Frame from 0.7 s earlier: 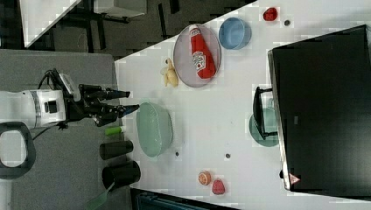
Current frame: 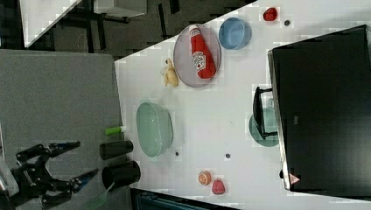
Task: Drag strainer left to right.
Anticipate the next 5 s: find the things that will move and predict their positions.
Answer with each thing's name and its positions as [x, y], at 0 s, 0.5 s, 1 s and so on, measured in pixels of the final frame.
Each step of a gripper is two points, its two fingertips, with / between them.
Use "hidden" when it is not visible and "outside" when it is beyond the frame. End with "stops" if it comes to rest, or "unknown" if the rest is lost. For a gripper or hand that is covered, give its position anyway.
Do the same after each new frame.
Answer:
green oval strainer: [154, 129] [154, 129] [154, 129] [155, 129] [156, 129] [161, 126] [167, 123] [173, 120] [185, 119] [200, 120] [212, 120]
black robot gripper: [80, 143]/[98, 170] [105, 139]/[115, 164] [129, 135]/[133, 158] [148, 128]/[152, 151] [167, 122]/[171, 143] [173, 117]/[176, 139] [176, 113]/[178, 135] [179, 108]/[180, 132] [193, 107]/[194, 132] [209, 107]/[211, 134] [223, 107]/[224, 135]

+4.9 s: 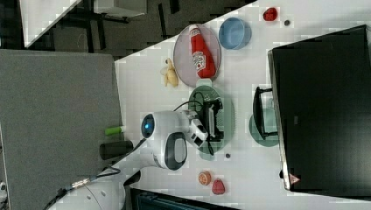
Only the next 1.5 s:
green oval strainer: [210, 120] [216, 121] [221, 121] [221, 121]
black robot gripper: [222, 107]/[223, 135] [226, 108]/[228, 134] [213, 111]/[219, 135] [150, 117]/[162, 141]

